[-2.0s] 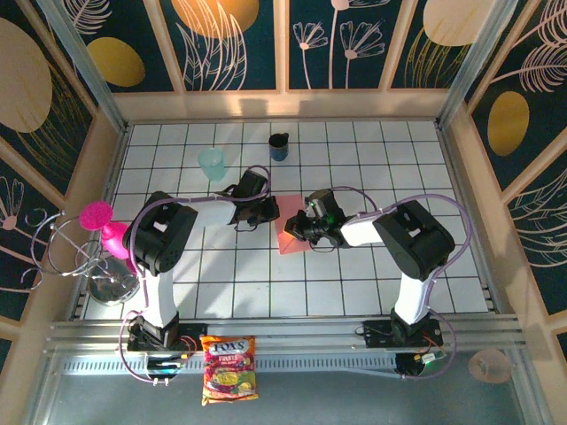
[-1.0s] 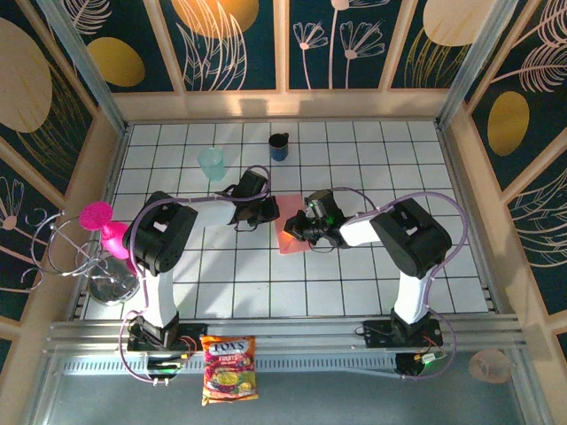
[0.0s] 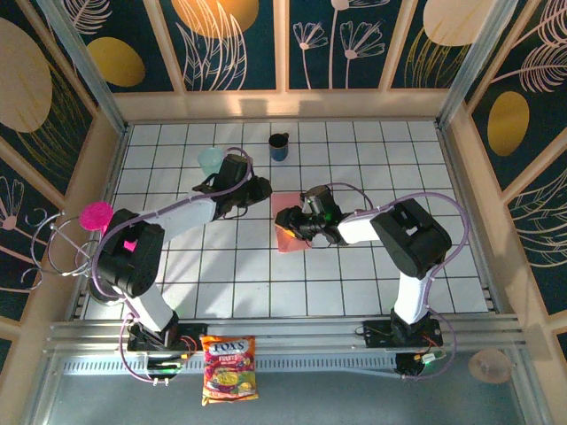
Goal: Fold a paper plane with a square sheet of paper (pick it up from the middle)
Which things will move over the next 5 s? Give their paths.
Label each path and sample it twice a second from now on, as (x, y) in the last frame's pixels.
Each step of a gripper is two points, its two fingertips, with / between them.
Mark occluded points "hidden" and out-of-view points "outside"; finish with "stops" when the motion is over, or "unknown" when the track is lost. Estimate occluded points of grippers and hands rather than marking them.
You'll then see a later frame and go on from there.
robot's left gripper: (262, 191)/(268, 189) (272, 208)/(272, 207) (279, 225)/(280, 225) (277, 225)/(277, 225) (276, 224)/(277, 224) (277, 222)/(277, 221) (286, 235)/(287, 235) (289, 237)/(289, 237) (286, 238)/(287, 238) (283, 240)/(283, 240) (267, 247)/(267, 248)
robot's right gripper: (275, 222)/(283, 227) (284, 228)/(284, 228) (284, 228)/(284, 228) (284, 228)/(284, 228) (289, 222)/(289, 222) stops

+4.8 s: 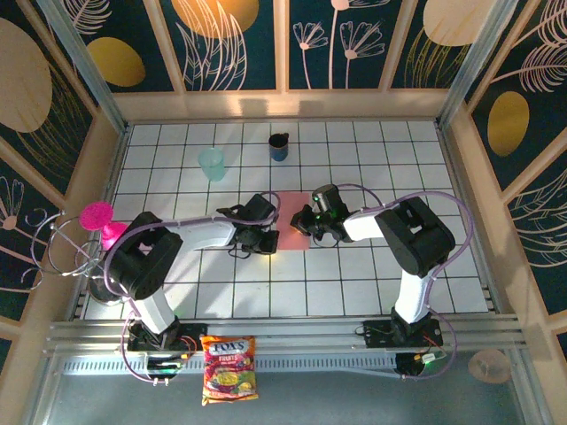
robot's left gripper: (272, 248)/(272, 248) (278, 235)/(278, 235) (279, 235)/(279, 235) (277, 237)/(278, 237) (277, 238)/(278, 238) (282, 244)/(282, 244) (279, 244)/(280, 244) (281, 240)/(283, 239) (282, 226)/(286, 225) (276, 230)/(280, 228) (276, 230)/(279, 229)
robot's right gripper: (292, 224)/(292, 224) (292, 224)/(292, 224) (292, 223)/(292, 224) (289, 224)/(289, 224) (288, 230)/(288, 230) (288, 230)/(288, 230) (305, 217)/(305, 217) (316, 203)/(317, 204) (301, 216)/(307, 221) (299, 219)/(305, 225) (294, 221)/(300, 226)

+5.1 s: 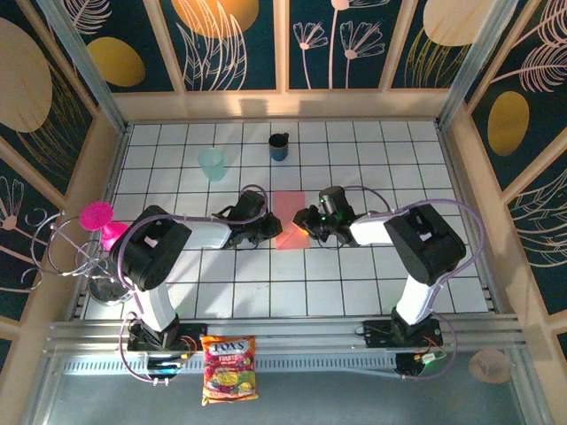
pink sheet of paper: (290, 220) (289, 220) (286, 201) (284, 183) (281, 178) (282, 181) (282, 184) (252, 174) (255, 186) (260, 195) (266, 202)
robot's left gripper: (276, 230)/(279, 229) (276, 230)/(279, 228) (261, 224)/(268, 220) (254, 200)/(265, 191) (269, 201)/(277, 192) (275, 198)/(278, 194) (274, 201)/(275, 200) (248, 189)/(250, 189) (243, 206)/(244, 206) (268, 222)/(275, 223) (263, 206)/(283, 203)
robot's right gripper: (294, 221)/(299, 226) (290, 219)/(293, 222) (292, 218)/(292, 218) (292, 183)/(292, 183) (287, 181)/(287, 181) (287, 183)/(287, 183) (299, 183)/(303, 187) (329, 183)/(335, 187) (335, 185)/(341, 189) (339, 186)/(345, 190) (323, 196)/(329, 200)

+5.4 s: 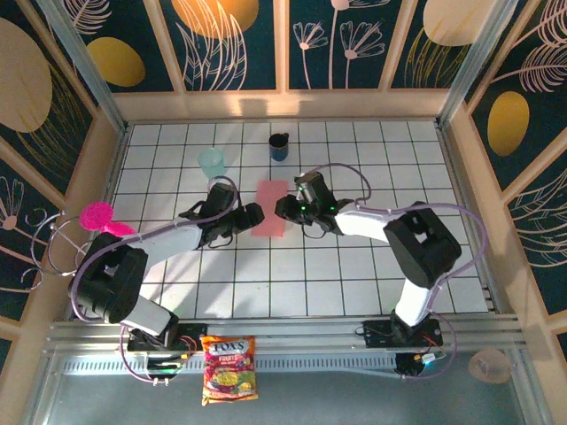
pink sheet of paper: (270, 208) (271, 208) (277, 210) (284, 214) stops
robot's left gripper: (239, 223)/(259, 215) (233, 225)/(253, 212) (240, 225)/(258, 214) (249, 233)/(264, 223) (257, 237)/(269, 230) (260, 237)/(269, 232) (265, 241)/(273, 237) (270, 233)/(277, 229) (269, 231)/(276, 228) (269, 231)/(276, 227) (271, 224)/(276, 222)
robot's right gripper: (277, 208)/(282, 210) (268, 212)/(273, 214) (276, 218)/(280, 220) (285, 215)/(289, 217) (289, 218)/(292, 220) stops

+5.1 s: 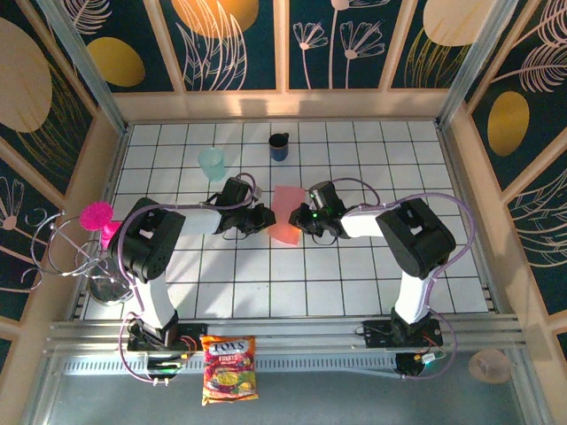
pink sheet of paper: (286, 215) (285, 214) (284, 213) (283, 213) (282, 213) (281, 213) (281, 212) (276, 219) (272, 225) stops
robot's left gripper: (272, 223)/(275, 222) (273, 223)/(273, 223) (271, 220)/(271, 220) (270, 220)/(270, 220) (270, 219)/(270, 219) (270, 219)/(270, 219) (270, 219)/(270, 219) (259, 215)/(266, 209) (260, 209)/(266, 205) (272, 210)/(277, 207) (272, 213)/(275, 212)
robot's right gripper: (290, 221)/(293, 223) (288, 218)/(295, 221) (280, 211)/(296, 210) (266, 234)/(280, 226) (269, 239)/(283, 228) (274, 232)/(282, 225) (272, 232)/(277, 229) (274, 238)/(274, 238) (270, 246)/(270, 246) (269, 244)/(269, 244) (272, 239)/(272, 239)

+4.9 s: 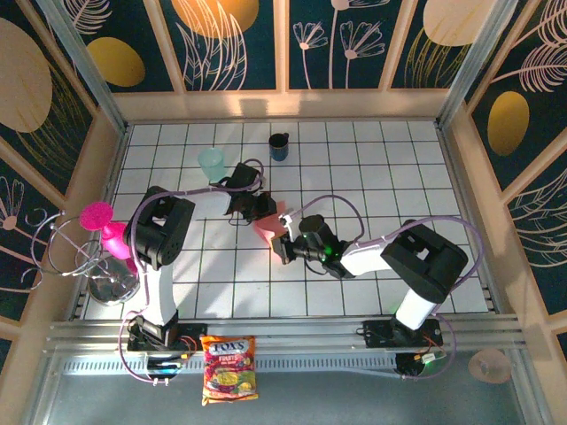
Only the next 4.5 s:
robot's left gripper: (272, 213)/(275, 212) (273, 212)/(275, 212) (271, 199)/(274, 199) (268, 204)/(270, 204) (268, 204)/(270, 204) (268, 204)/(271, 204) (263, 201)/(269, 200) (253, 208)/(257, 206) (259, 223)/(262, 222) (267, 235)/(268, 234)

